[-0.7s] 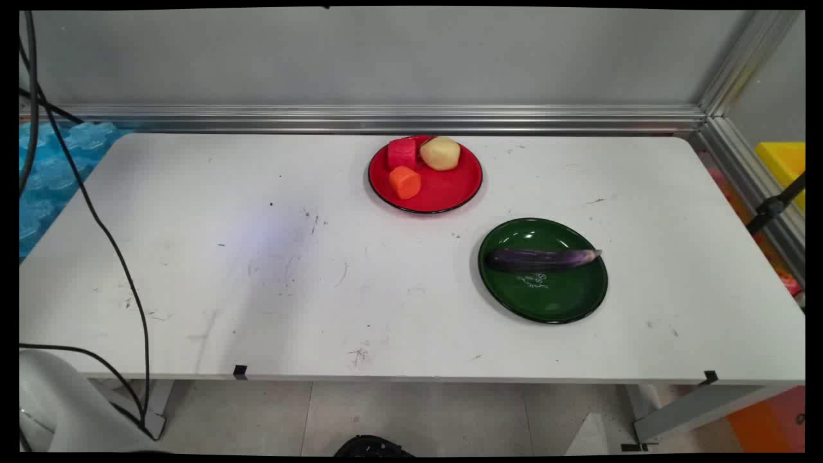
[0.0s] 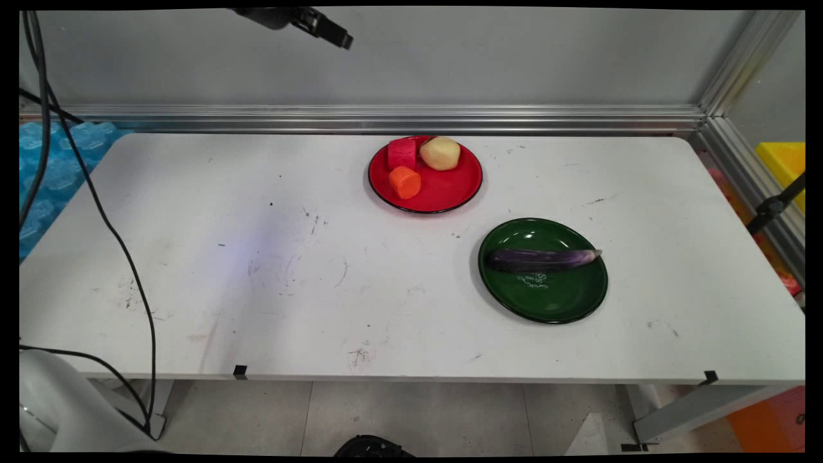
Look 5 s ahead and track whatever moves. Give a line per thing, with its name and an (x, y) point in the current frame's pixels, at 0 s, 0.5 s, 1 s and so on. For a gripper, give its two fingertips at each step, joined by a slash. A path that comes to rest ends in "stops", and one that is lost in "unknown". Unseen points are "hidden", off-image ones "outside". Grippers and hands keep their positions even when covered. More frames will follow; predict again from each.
purple eggplant: (540, 260) (540, 260) (540, 260) (540, 260) (540, 260) (540, 260) (540, 260) (542, 253) (540, 240) (515, 220) (460, 211)
robot gripper: (346, 48)/(351, 40) (386, 100)/(392, 92) (426, 152)/(433, 145) (468, 198)/(475, 192) (496, 236)/(502, 226) (511, 262)/(515, 247) (521, 270)/(520, 253) (524, 263)/(523, 247) (520, 249)/(519, 234) (492, 230)/(493, 215) (435, 222)/(438, 206)

